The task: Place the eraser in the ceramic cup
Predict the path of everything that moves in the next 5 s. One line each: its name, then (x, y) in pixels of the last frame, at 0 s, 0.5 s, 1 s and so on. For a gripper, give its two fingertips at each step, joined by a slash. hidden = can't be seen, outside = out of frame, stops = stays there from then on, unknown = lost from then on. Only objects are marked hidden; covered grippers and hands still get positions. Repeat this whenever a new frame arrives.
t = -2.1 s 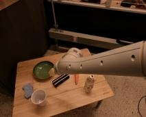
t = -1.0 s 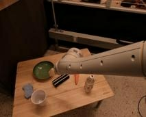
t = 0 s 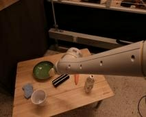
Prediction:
robot's right gripper: (49, 73)/(62, 67) (49, 69)/(58, 58) (47, 63)/(56, 52) (48, 61)/(57, 50) (48, 63)/(51, 50) (49, 62)/(51, 49) (49, 63)/(50, 50) (53, 63)/(50, 51) (53, 63)/(49, 51) (51, 62)/(48, 57) (56, 70)/(47, 59)

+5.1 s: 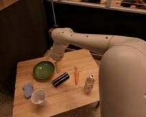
robot's right gripper: (56, 72)/(46, 60) (55, 80)/(45, 69) (55, 85)/(45, 73) (57, 84)/(48, 73) (58, 87)/(49, 76) (59, 89)/(50, 78) (59, 88)/(50, 78) (56, 86)/(51, 80) (56, 87)/(51, 81) (55, 86)/(50, 82) (52, 85)/(51, 84)

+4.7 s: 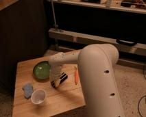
black striped eraser: (59, 80) (60, 79) (59, 76) (52, 70) (46, 67) (37, 74) (32, 82) (29, 88) (27, 93) (28, 96) (30, 95)
robot's right gripper: (54, 85)/(51, 83) (52, 84)/(51, 83) (52, 76)/(51, 75) (48, 66)/(48, 65) (40, 63)/(40, 62) (31, 70)/(31, 68) (25, 79)/(25, 78) (21, 86)/(20, 84) (18, 92)/(18, 90) (20, 94)/(19, 93) (23, 92)/(23, 91)

